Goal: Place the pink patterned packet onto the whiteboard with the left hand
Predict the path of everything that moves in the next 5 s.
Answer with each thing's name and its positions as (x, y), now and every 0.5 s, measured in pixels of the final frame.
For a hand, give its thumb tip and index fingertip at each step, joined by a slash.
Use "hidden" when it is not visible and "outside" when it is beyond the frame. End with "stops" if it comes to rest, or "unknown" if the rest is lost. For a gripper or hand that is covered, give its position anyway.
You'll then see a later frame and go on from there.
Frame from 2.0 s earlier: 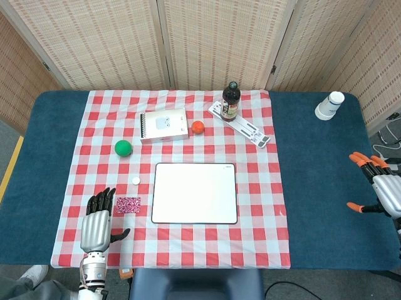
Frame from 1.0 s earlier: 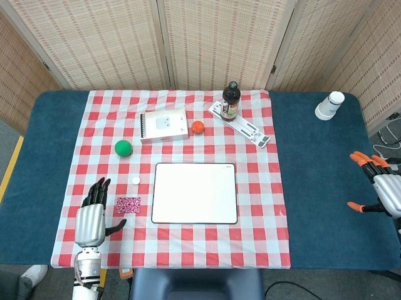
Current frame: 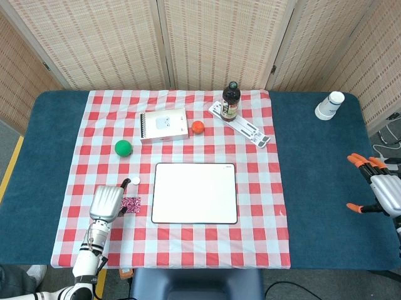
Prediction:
pink patterned packet: (128, 205) (128, 205) (128, 205) (128, 205) (128, 205) (128, 205) (128, 205) (142, 197) (170, 190) (182, 187) (189, 186)
left robot hand: (126, 209)/(130, 181) (123, 213)/(126, 190) (125, 215)/(127, 193) (124, 216)/(125, 195) (123, 215)/(124, 196) (122, 215)/(124, 196) (122, 213)/(122, 196) (135, 206)/(137, 188) (162, 199)/(164, 181) (175, 195)/(176, 178) (179, 194)/(180, 175)

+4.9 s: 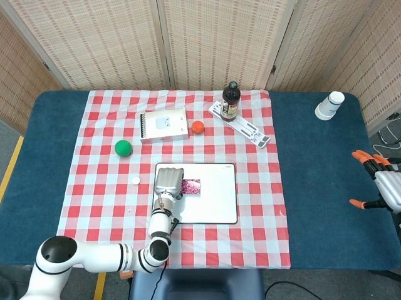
small white round magnet: (136, 181) (136, 181) (136, 181) (136, 181) (136, 181) (136, 181) (136, 181) (136, 181) (147, 180) (171, 181) (186, 184)
left robot hand: (181, 195)/(182, 178) (173, 188)/(172, 167) (157, 185)/(156, 164) (141, 187)/(140, 171) (138, 188)/(137, 174) (138, 187)/(137, 175) (138, 186)/(137, 176) (137, 186)/(137, 176) (149, 185)/(148, 175) (173, 187)/(172, 176) (187, 189)/(188, 180)

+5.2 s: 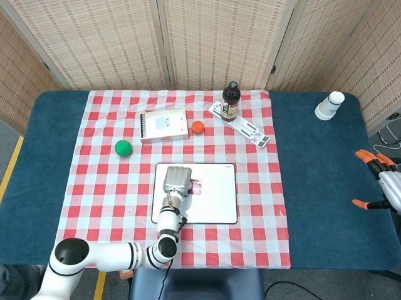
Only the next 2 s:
left robot hand: (189, 191)/(190, 181) (191, 190)/(192, 181) (192, 191)/(193, 181) (192, 191)/(193, 181) (184, 183)/(184, 165)

